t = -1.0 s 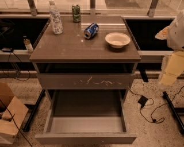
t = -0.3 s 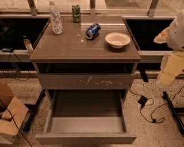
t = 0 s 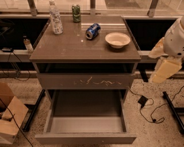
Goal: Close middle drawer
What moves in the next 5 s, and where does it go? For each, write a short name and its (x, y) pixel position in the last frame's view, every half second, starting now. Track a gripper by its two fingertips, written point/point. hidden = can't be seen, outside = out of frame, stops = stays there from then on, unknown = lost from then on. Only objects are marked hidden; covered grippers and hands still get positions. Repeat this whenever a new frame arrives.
robot gripper: (151, 82)/(149, 55) (144, 88)/(143, 78) (139, 102)/(139, 95) (137, 104)/(138, 97) (128, 112)/(128, 106) (120, 123)/(119, 118) (117, 132)/(115, 128) (116, 139)/(114, 136) (115, 142)/(113, 139) (115, 146)/(114, 142) (116, 146)/(114, 142)

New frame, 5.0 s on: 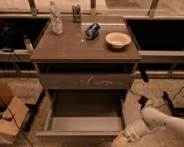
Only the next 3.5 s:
gray drawer: (87, 116) (86, 113) (87, 108) (86, 103) (86, 101) (86, 100) (86, 99) (86, 98)
robot gripper: (116, 146)/(114, 142) (115, 143)/(113, 140) (114, 137)/(112, 134) (112, 128)/(110, 125) (110, 121)/(109, 118) (110, 115)/(109, 112) (109, 110)/(109, 107) (109, 108)/(108, 105)

